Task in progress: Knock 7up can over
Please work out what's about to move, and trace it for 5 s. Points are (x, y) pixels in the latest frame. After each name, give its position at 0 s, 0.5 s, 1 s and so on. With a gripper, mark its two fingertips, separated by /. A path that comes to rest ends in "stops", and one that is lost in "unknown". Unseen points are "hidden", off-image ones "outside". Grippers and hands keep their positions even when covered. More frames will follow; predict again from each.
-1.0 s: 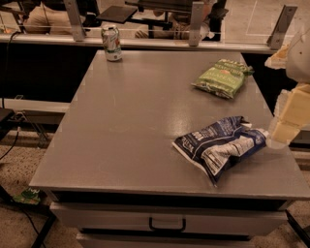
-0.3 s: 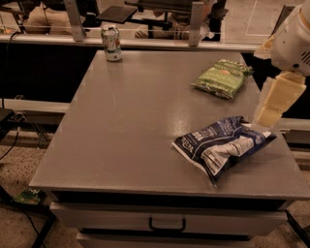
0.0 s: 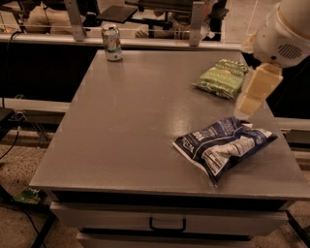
robot gripper with yellow fingers: (241, 116)/(242, 49) (212, 96)/(221, 39) (186, 83)/(198, 35) (166, 78)/(182, 35) (151, 71)/(169, 34) (139, 65)/(160, 32) (134, 64)/(154, 31) (129, 62)/(147, 31) (122, 57)/(139, 31) (114, 53)/(132, 29) (103, 52)/(123, 30)

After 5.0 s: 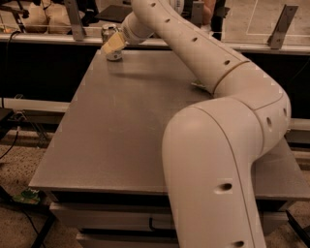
white and green 7up can: (112, 43) (112, 43) (112, 43) (111, 40) (111, 38) (115, 35) (120, 35) (128, 39) (135, 48) (144, 58) (148, 64)
robot gripper with yellow fingers: (103, 52)/(123, 30) (98, 52)/(118, 30) (93, 52)/(113, 31) (98, 46)/(114, 31) (103, 39)/(114, 32) (107, 37)/(118, 30) (112, 37)/(124, 31) (119, 41)/(132, 34) (127, 51)/(141, 43) (136, 60)/(151, 51) (139, 65)/(155, 56)

